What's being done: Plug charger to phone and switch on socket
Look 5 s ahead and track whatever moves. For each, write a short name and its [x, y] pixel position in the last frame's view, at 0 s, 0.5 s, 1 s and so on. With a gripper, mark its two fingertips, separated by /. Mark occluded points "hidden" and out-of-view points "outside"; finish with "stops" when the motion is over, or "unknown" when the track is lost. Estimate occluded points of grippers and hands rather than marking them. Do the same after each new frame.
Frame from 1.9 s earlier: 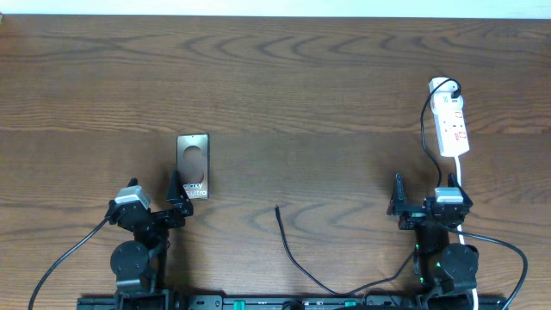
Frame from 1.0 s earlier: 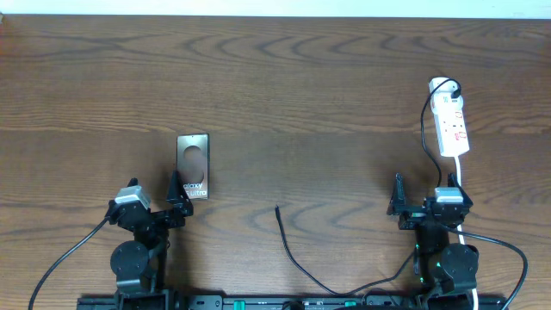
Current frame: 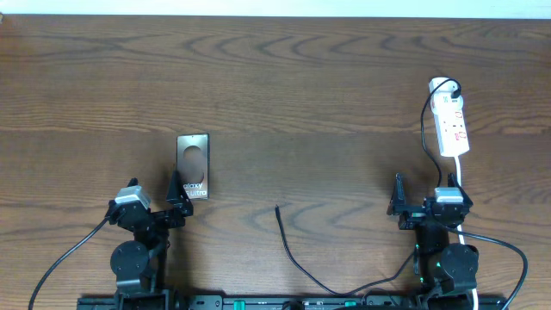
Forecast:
robot's left gripper: [138, 180]/[177, 174] [138, 180]/[177, 174] [140, 179]/[181, 175] [132, 144]/[178, 144] [149, 137]/[189, 133] [153, 144]/[194, 140] [167, 144]/[207, 143] [172, 157]/[210, 154] [173, 158]/[211, 154] [173, 165]/[211, 162] [167, 164]/[205, 162]

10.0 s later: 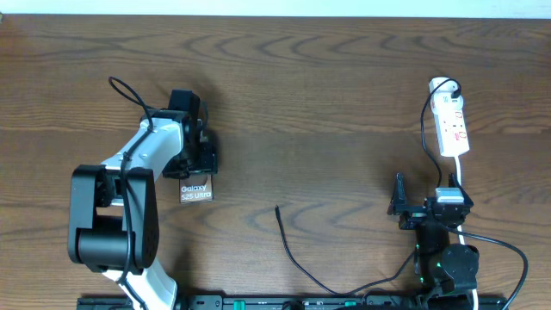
Galaxy smartphone: [195, 170] [194, 165] [205, 155] [240, 146] [250, 141] [259, 135] [262, 129] [260, 128] [254, 123] [234, 134] [226, 139]
robot's left gripper: [182, 173]/[210, 172] [180, 167]/[209, 165] [191, 159]/[220, 156] [234, 155]/[255, 142] [257, 147]/[267, 120] [265, 143]/[270, 110] [262, 140]/[264, 107] [261, 140]/[263, 106] [255, 135]/[260, 105] [230, 144]/[242, 118] [222, 150]/[235, 124]
robot's right gripper: [399, 175]/[447, 175] [399, 175]/[447, 175] [399, 175]/[447, 175] [399, 175]/[447, 175] [399, 175]/[447, 175] [399, 175]/[447, 175] [399, 175]/[447, 175] [399, 175]/[447, 175] [399, 175]/[447, 175] [399, 175]/[447, 175] [405, 167]/[457, 166]

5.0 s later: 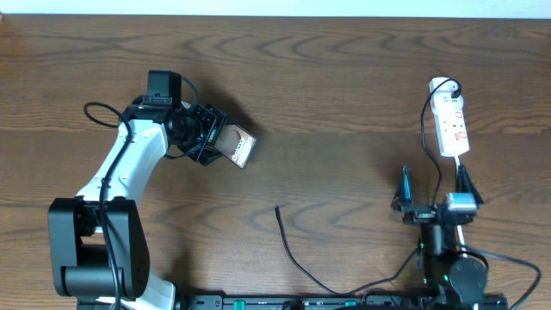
Galaxy smartphone: [226, 139] [226, 138] [230, 140] [234, 143] [241, 146] [248, 150] [251, 151] [257, 140] [273, 112] [282, 91] [264, 94]
robot's left gripper: [222, 150]/[235, 124] [223, 149]/[234, 122] [223, 151]/[230, 122] [236, 157]/[242, 127] [238, 158]/[244, 129] [250, 163]/[259, 134] [252, 163]/[260, 134] [251, 155]/[258, 129] [251, 139]/[265, 103] [252, 114]/[264, 79] [246, 106]/[254, 68]
robot's right gripper: [405, 167]/[457, 166] [371, 144]/[411, 135] [305, 112]/[330, 118] [270, 130]/[291, 138] [252, 147]/[274, 147] [242, 154]/[265, 152] [252, 152]/[258, 152] [256, 154]/[257, 154] [300, 118]/[300, 118] [283, 96]/[283, 96] [259, 94]/[259, 95]

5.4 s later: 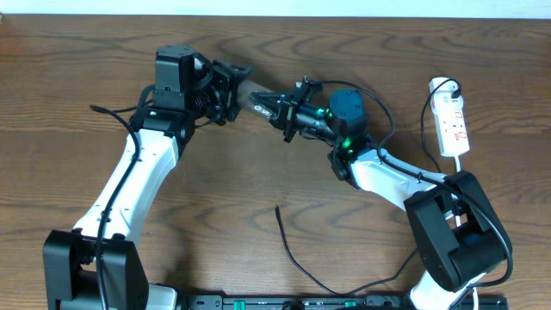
Galaxy smartphone: [249, 96] [248, 95] [228, 90] [195, 88] [191, 100] [194, 106] stops
robot's left gripper: [247, 91]/[251, 71] [248, 82]/[248, 80] [236, 80]/[237, 78] [194, 76]/[194, 75] [199, 86]/[199, 85] [202, 94]/[203, 93] stops
robot's right gripper: [251, 98]/[251, 98] [251, 95]/[251, 96] [256, 76]/[251, 112] [280, 104]/[295, 118] [333, 117]/[373, 127] [361, 113]/[405, 122] [333, 133]/[373, 138] [268, 184]/[309, 182] [268, 215]/[297, 213] [266, 221]/[291, 218] [271, 226]/[294, 223]

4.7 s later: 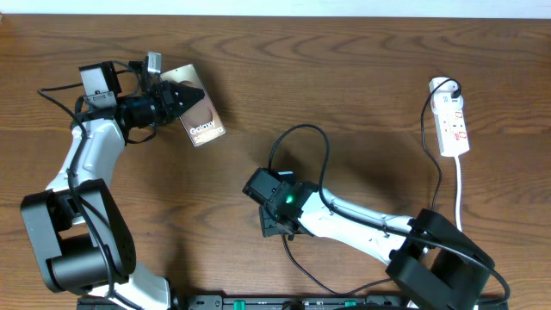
Galaxy smartphone: [193, 105] [191, 104] [190, 103] [190, 103] [190, 101] [188, 90] [191, 70] [200, 67] [200, 66] [201, 69] [206, 70]
black charger cable: [419, 246] [419, 246] [419, 245] [413, 240] [403, 236] [385, 234] [356, 226] [348, 222] stops
robot's left gripper: [201, 93]/[202, 93] [201, 92]/[202, 91] [198, 91]/[199, 91] [198, 91]/[199, 91] [198, 92]/[199, 91] [196, 74]/[197, 73] [203, 55]/[203, 55] [211, 53]/[211, 53] [211, 52]/[211, 52] [214, 57]/[214, 56] [220, 58]/[220, 57]
robot's right gripper: [268, 224]/[292, 221] [271, 225]/[291, 223] [282, 221]/[282, 221] [284, 160]/[284, 160] [276, 139]/[276, 139] [261, 141]/[261, 141] [235, 137]/[235, 137] [234, 133]/[234, 133] [230, 137]/[230, 137] stops

